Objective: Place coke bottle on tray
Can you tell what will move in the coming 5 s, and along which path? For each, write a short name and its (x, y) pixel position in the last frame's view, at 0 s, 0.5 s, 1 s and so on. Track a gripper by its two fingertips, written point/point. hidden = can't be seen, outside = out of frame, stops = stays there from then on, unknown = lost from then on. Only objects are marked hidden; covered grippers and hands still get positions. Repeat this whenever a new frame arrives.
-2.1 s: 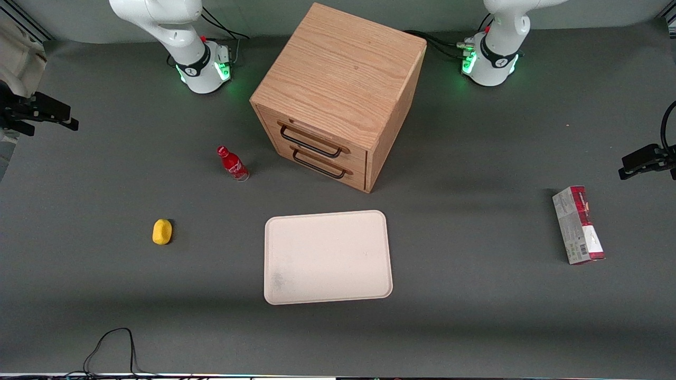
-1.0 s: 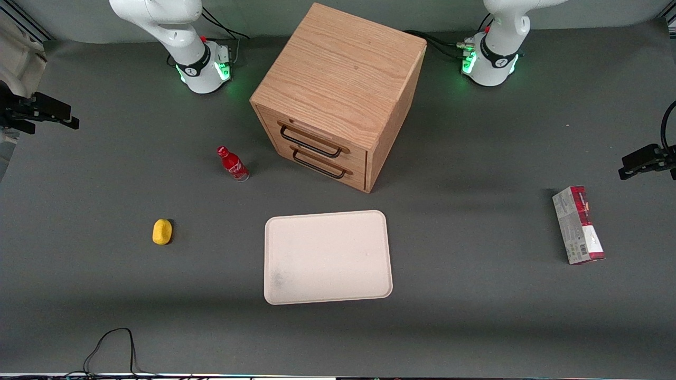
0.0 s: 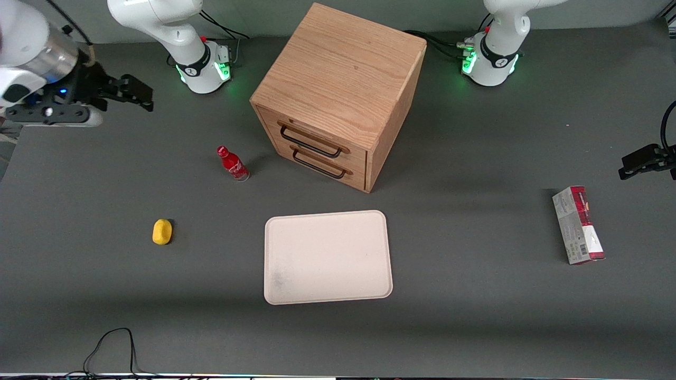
gripper: (107, 107)/(150, 107) (122, 101)/(164, 102) (145, 115)/(184, 116) (175, 142)/(210, 142) (193, 150)/(225, 150) (205, 155)/(235, 154) (210, 154)/(239, 153) (210, 153)/(239, 153) (211, 153)/(238, 153) (212, 152)/(237, 152) (220, 154)/(230, 153)

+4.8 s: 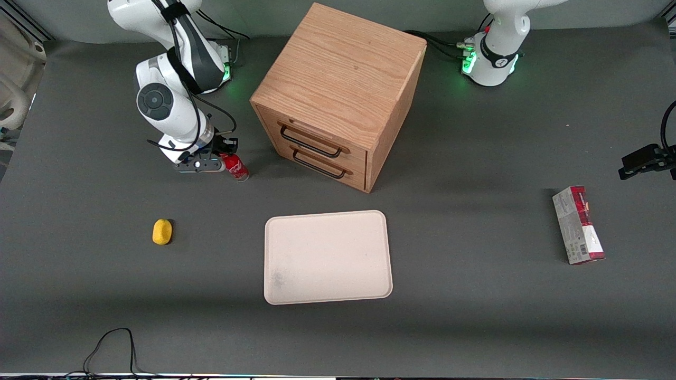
red coke bottle: (233, 165) (226, 166) (209, 163) (202, 166) (221, 184) (242, 202) (264, 221) (269, 224) (273, 227) (276, 231) (272, 248)
gripper: (219, 153)/(232, 153) (219, 154)/(228, 154) (194, 149)/(204, 150) (160, 141)/(172, 142) (177, 169)/(190, 170) (233, 190)/(245, 192) (249, 212)/(260, 214) (262, 221)/(272, 223) (264, 219)/(274, 221) (263, 220)/(274, 222) (258, 234)/(268, 237)

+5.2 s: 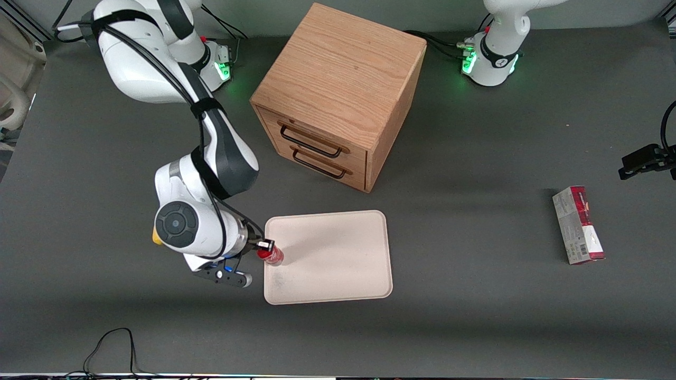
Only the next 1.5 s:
red coke bottle: (270, 253) (273, 273) stops
gripper: (255, 242)/(265, 245) (257, 263)/(267, 266) (257, 265)/(270, 269) (247, 261)/(277, 269)

